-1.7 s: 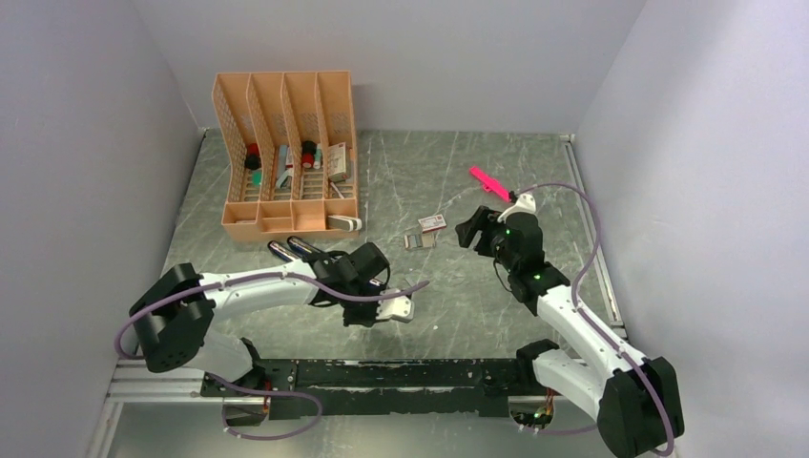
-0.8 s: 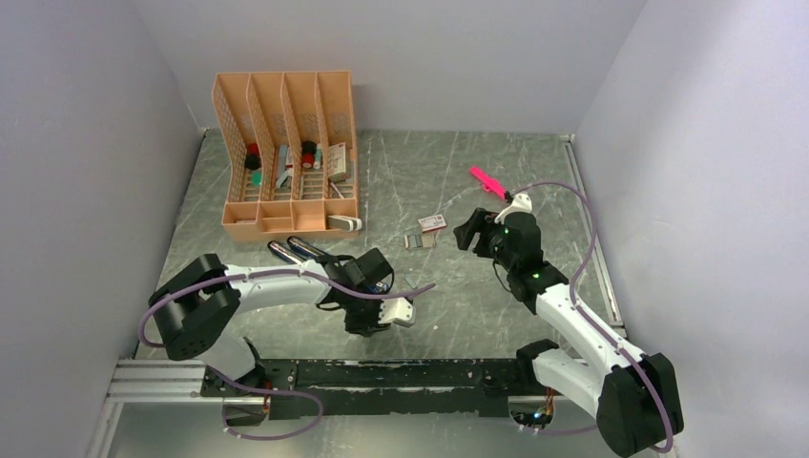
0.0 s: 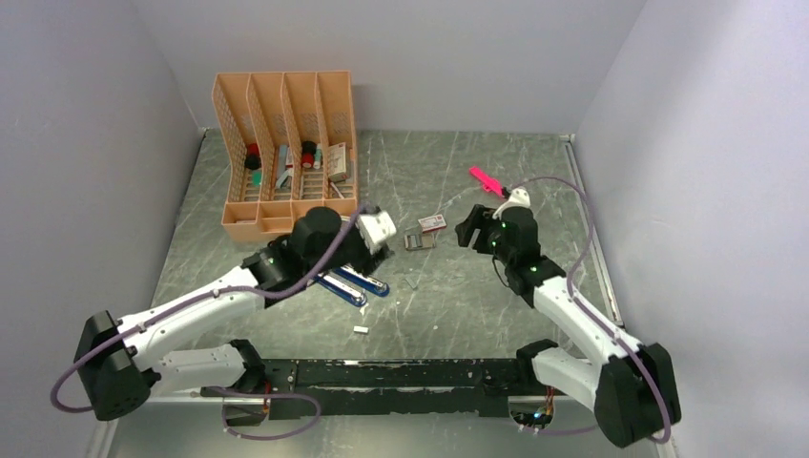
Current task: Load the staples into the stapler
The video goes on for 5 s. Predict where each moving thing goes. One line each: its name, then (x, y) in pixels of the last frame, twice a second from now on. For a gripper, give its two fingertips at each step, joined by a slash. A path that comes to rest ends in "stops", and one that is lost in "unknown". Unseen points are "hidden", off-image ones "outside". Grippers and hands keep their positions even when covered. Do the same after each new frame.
robot's left gripper: (381, 229)/(393, 251) (355, 198)/(374, 208) (350, 213)/(366, 221) (350, 215)/(365, 223) (350, 217)/(364, 224) (349, 220)/(363, 228) (349, 222)/(362, 230) (349, 222)/(361, 229) (342, 207)/(356, 214) (339, 194)/(354, 200) (343, 197)/(359, 205)
robot's right gripper: (458, 227)/(481, 230) (412, 230)/(426, 228) (414, 239)/(424, 237) (414, 239)/(422, 238) (415, 237)/(422, 237) (416, 237)/(421, 237) (416, 238)/(420, 238) (417, 238)/(419, 237) (421, 232)/(422, 232) (407, 259)/(409, 258) (398, 297)/(409, 288)

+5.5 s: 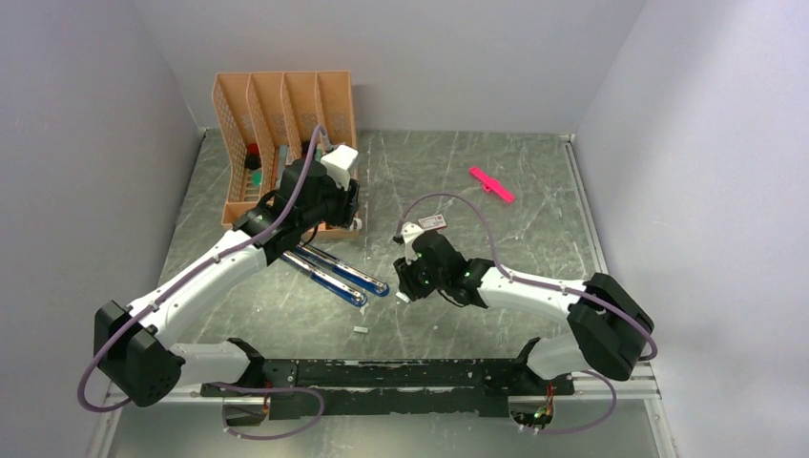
robot's right gripper: (400, 288)/(409, 281) (406, 300)/(416, 292) (407, 298)/(412, 293) (409, 296)/(411, 294) (408, 300)/(416, 293) (409, 302)/(416, 296) (404, 299)/(412, 292) (408, 299)/(412, 296) (412, 298)/(414, 296) (401, 302)/(406, 297) (402, 303)/(409, 297)

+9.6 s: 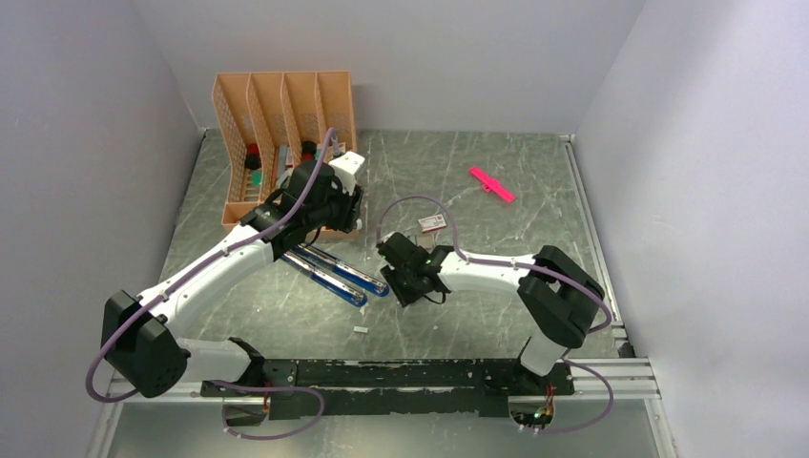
silver staple strip: hidden hidden hidden hidden hidden (408, 254) (392, 248) (378, 266) (375, 275) stops
robot's left gripper: (346, 206)/(360, 214) (346, 206)/(360, 214) (346, 206)/(360, 214) (346, 206)/(360, 214) (346, 206)/(360, 214) (351, 202)/(367, 211) (353, 218)/(365, 242) (371, 259)/(369, 289) (375, 265)/(371, 289) (378, 270)/(375, 285) (377, 277)/(376, 282)
robot's right gripper: (401, 300)/(411, 293) (406, 300)/(413, 296) (406, 302)/(412, 298) (413, 302)/(416, 300) (408, 295)/(411, 293) (411, 271)/(414, 269) (393, 249)/(395, 246) (379, 271)/(380, 266) (376, 279)/(377, 275) stops

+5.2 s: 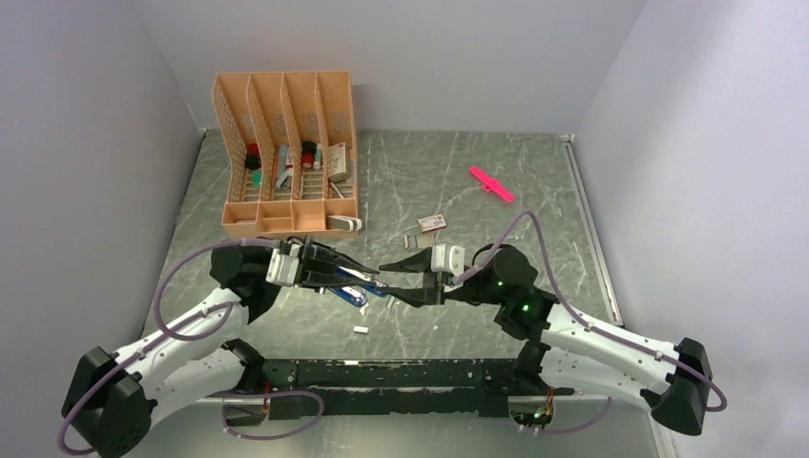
silver staple strip: (379, 282) (377, 267) hidden hidden hidden hidden (338, 316) stops
robot's left gripper: (377, 276)/(376, 281) (378, 264)/(377, 269) (371, 294)/(370, 298) (345, 311)/(345, 314) (344, 315)/(343, 318) (347, 305)/(345, 317) (376, 253)/(380, 267) (341, 194)/(359, 203) (330, 194)/(349, 201) stops
robot's right gripper: (376, 287)/(378, 269) (409, 253)/(419, 236) (416, 234)/(430, 225) (423, 230)/(438, 222) (417, 235)/(432, 226) (417, 237)/(432, 228) (421, 236)/(436, 229) (412, 276)/(424, 268) (395, 283)/(409, 276) (382, 294)/(400, 288) (382, 297)/(401, 289)

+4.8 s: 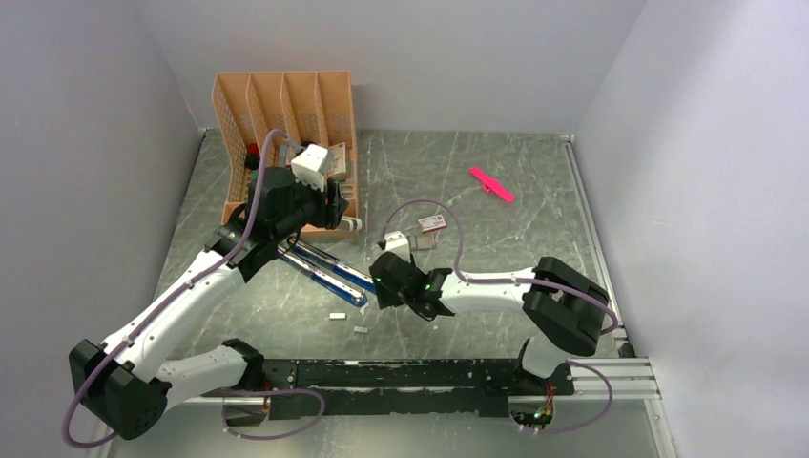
thin silver staple strip: hidden hidden hidden hidden hidden (404, 273) (402, 265) (388, 273) (381, 277) stops
robot's left gripper: (327, 194)/(346, 202) (326, 196)/(346, 203) (326, 196)/(345, 203) (326, 196)/(345, 203) (325, 196)/(345, 203) (324, 194)/(347, 202) (344, 209)/(357, 230) (363, 252)/(361, 280) (377, 264)/(374, 292) (382, 266)/(380, 288) (382, 276)/(381, 284)
robot's right gripper: (380, 293)/(399, 286) (382, 299)/(401, 291) (390, 301)/(406, 295) (393, 301)/(403, 296) (396, 301)/(400, 299) (399, 285)/(403, 284) (406, 263)/(408, 261) (387, 280)/(389, 275) (382, 279)/(383, 274) stops

